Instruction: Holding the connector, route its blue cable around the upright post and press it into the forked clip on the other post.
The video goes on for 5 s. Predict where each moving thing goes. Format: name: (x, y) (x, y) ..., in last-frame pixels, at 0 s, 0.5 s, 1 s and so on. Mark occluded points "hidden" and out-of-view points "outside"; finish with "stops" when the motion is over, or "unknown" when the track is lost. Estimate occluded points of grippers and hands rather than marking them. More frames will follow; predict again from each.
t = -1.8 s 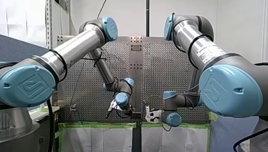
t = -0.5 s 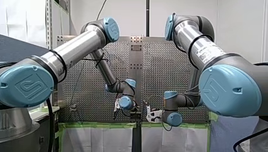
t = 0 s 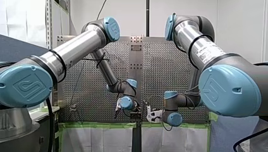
blue cable with connector: (144, 114) (144, 113) (145, 113) (145, 112) (146, 111) (146, 110) (147, 109) (147, 108) stops
robot's left gripper: (137, 108) (138, 107) (139, 106) (138, 105) (139, 106) (140, 104) (138, 104) (137, 104) (137, 105) (136, 103) (137, 99)
robot's right gripper: (156, 113) (157, 111) (159, 110) (161, 109) (162, 107) (164, 106) (167, 106) (168, 105) (169, 105) (170, 103) (170, 100)

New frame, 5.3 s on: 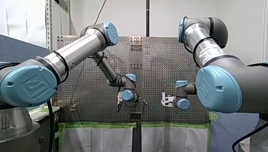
robot's left gripper: (137, 98) (137, 99) (136, 101) (136, 103) (137, 106) (141, 105) stops
robot's right gripper: (171, 98) (171, 98) (172, 98) (171, 99) (169, 101) (169, 102) stops

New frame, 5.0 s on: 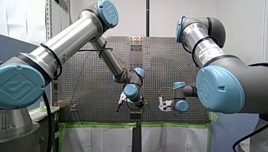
robot's left gripper: (142, 104) (142, 104) (138, 103) (137, 103) (135, 103) (135, 103) (135, 104) (135, 103) (134, 103) (136, 101) (135, 100)
robot's right gripper: (169, 104) (167, 106) (167, 106) (166, 101) (164, 103) (164, 102) (162, 103) (162, 102) (161, 101) stops

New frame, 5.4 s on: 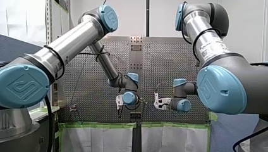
robot's left gripper: (136, 100) (136, 101) (136, 101) (137, 101) (138, 102) (140, 102) (139, 103) (138, 107) (136, 106) (137, 104) (137, 104)
robot's right gripper: (159, 101) (158, 101) (158, 101) (158, 101) (163, 102) (163, 102) (163, 102) (163, 102) (164, 102) (166, 107) (168, 105)

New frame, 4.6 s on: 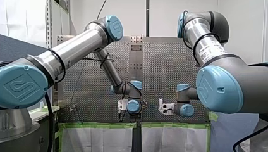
robot's right gripper: (166, 107) (169, 105) (169, 105) (170, 108) (170, 109) (171, 107) (173, 104) (174, 102) stops

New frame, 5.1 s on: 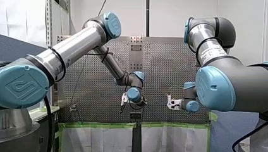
robot's left gripper: (142, 103) (145, 104) (145, 104) (145, 104) (145, 104) (149, 97) (152, 90) (151, 84) (143, 76) (134, 68) (129, 73)

